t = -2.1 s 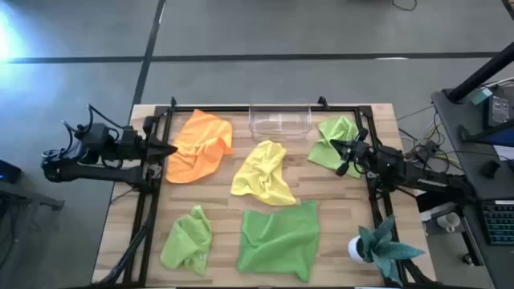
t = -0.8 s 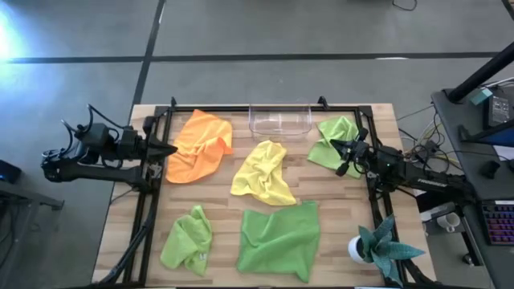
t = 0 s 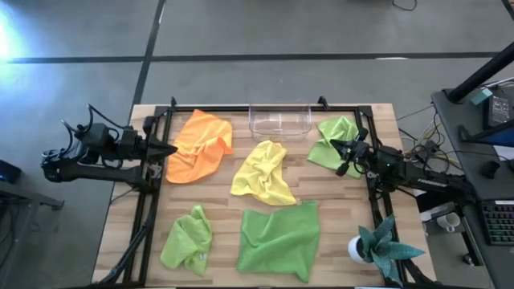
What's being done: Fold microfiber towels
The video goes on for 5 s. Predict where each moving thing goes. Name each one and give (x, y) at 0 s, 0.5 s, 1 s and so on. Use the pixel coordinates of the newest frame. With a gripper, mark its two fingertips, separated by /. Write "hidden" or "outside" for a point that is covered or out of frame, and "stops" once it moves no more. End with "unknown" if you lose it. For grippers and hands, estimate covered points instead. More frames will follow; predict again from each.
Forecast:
robot's left gripper: (189, 152)/(189, 152) (189, 152)/(189, 152) (189, 152)/(189, 152) (189, 152)/(189, 152) (189, 152)/(189, 152) (190, 152)/(190, 152) (201, 155)/(201, 155) (216, 152)/(216, 160) (241, 162)/(242, 171) (244, 184)/(243, 192) (242, 189)/(241, 197)

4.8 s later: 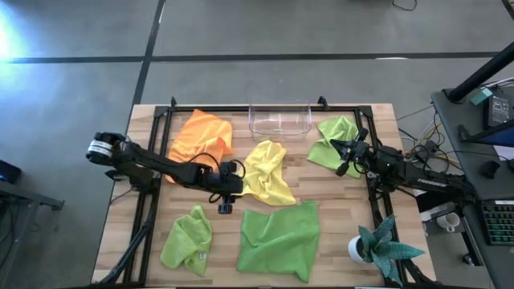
robot's left gripper: (242, 188)/(242, 196) (240, 190)/(240, 198) (241, 189)/(241, 193) (239, 192)/(239, 192) (240, 190)/(240, 190) (238, 187)/(238, 187) (237, 188)/(237, 188) (241, 187)/(241, 187) (244, 185)/(244, 185) (246, 179)/(246, 179) (244, 172)/(244, 172)
robot's right gripper: (329, 141)/(330, 141) (329, 141)/(330, 141) (329, 141)/(330, 141) (329, 141)/(330, 141) (335, 133)/(336, 133) (334, 135)/(334, 134) (334, 134)/(334, 134) (336, 132)/(336, 132) (334, 135)/(335, 133) (341, 140)/(338, 136) (339, 144)/(338, 140)

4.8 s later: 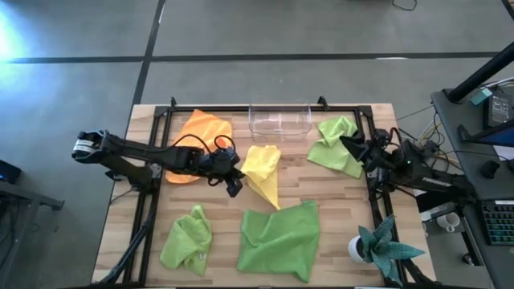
robot's right gripper: (341, 142)/(339, 138) (332, 148)/(331, 143) (314, 168)/(313, 164) (299, 183)/(298, 178) (283, 195)/(284, 190) (266, 203)/(267, 198) (260, 209)/(262, 204) (262, 208)/(264, 203) (262, 208)/(264, 203) (261, 208)/(261, 207) (268, 202)/(268, 202)

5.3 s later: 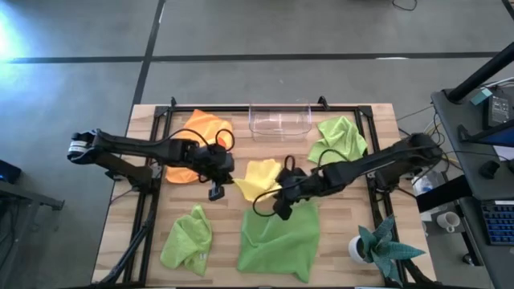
yellow microfiber towel: (259, 180) (256, 181) (256, 185) (258, 184) (261, 179) (264, 161) (265, 147) (263, 166) (260, 183) stops
robot's left gripper: (234, 182)/(234, 182) (225, 178)/(225, 178) (222, 172)/(222, 172) (223, 173)/(223, 173) (231, 165)/(231, 165) (232, 146)/(232, 146) (232, 136)/(232, 136) (231, 178)/(231, 178) (231, 189)/(231, 189) (236, 184)/(236, 184) (237, 173)/(237, 173)
robot's right gripper: (275, 196)/(275, 196) (276, 183)/(276, 183) (283, 174)/(283, 174) (286, 169)/(286, 169) (292, 165)/(292, 165) (294, 145)/(294, 145) (296, 137)/(296, 137) (293, 183)/(293, 183) (294, 197)/(294, 197) (296, 191)/(296, 191) (295, 181)/(295, 180)

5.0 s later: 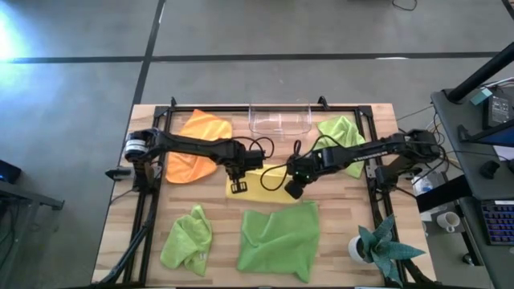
darker green microfiber towel: (279, 241) (279, 241) (279, 241) (279, 241) (279, 241) (279, 241) (279, 241) (279, 241) (279, 241) (279, 247) (280, 251)
robot's left gripper: (237, 173)/(237, 173) (237, 170)/(237, 170) (238, 171)/(238, 171) (238, 170)/(238, 170) (238, 165)/(238, 168) (234, 164)/(234, 169) (235, 173)/(236, 177) (232, 178)/(234, 182) (232, 178)/(234, 183) (232, 178)/(234, 183) (240, 178)/(241, 183)
robot's right gripper: (295, 181)/(295, 180) (295, 178)/(295, 178) (298, 179)/(298, 179) (296, 176)/(296, 176) (296, 174)/(297, 170) (300, 173)/(302, 169) (303, 186)/(305, 184) (298, 212)/(299, 211) (293, 220)/(294, 218) (297, 245)/(298, 243) (304, 241)/(305, 238)

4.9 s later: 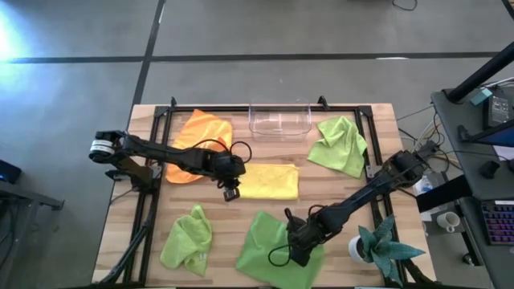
robot's left gripper: (239, 178)/(240, 183) (238, 179)/(239, 184) (234, 182)/(235, 186) (234, 182)/(236, 186) (232, 181)/(234, 185) (231, 182)/(232, 186) (233, 184)/(235, 188) (240, 175)/(242, 179) (246, 164)/(248, 169) (247, 159)/(249, 164) (260, 180)/(262, 184)
robot's right gripper: (301, 246)/(303, 244) (306, 207)/(307, 205) (299, 188)/(300, 186) (293, 179)/(295, 177) (293, 181)/(295, 179) (293, 191)/(295, 190) (294, 197)/(296, 196) (294, 202)/(296, 200) (290, 202)/(291, 201) (288, 201)/(290, 200) (292, 195)/(294, 194)

